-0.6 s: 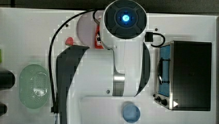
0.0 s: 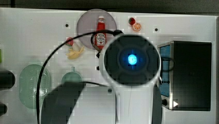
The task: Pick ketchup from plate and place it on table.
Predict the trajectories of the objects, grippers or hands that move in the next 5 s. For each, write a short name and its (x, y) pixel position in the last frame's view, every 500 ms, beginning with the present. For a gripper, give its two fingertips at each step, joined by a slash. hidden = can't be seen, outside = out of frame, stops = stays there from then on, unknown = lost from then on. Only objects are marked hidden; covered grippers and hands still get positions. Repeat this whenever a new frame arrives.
red ketchup bottle: (101, 34) hidden hidden hidden (99, 34) (97, 32) (94, 30) (95, 29) (96, 27) (101, 19) (113, 29)
gripper: (125, 76)/(106, 60) (119, 60)/(102, 51) (112, 59)/(96, 56) (112, 44)/(96, 42) (112, 42)/(97, 41) (110, 42)/(96, 41) (108, 41)/(97, 40) (108, 40)/(98, 39) (110, 39)/(99, 38) (118, 34)/(105, 31) (129, 53)/(115, 48)

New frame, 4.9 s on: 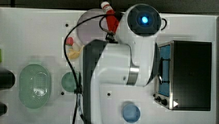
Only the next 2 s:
red ketchup bottle: (113, 24) (111, 44) (109, 61) (112, 59) (114, 57)
gripper: (128, 48)/(114, 43) (125, 66)/(114, 61) (120, 77)/(110, 73) (122, 75)/(110, 69) (123, 67)/(108, 61)

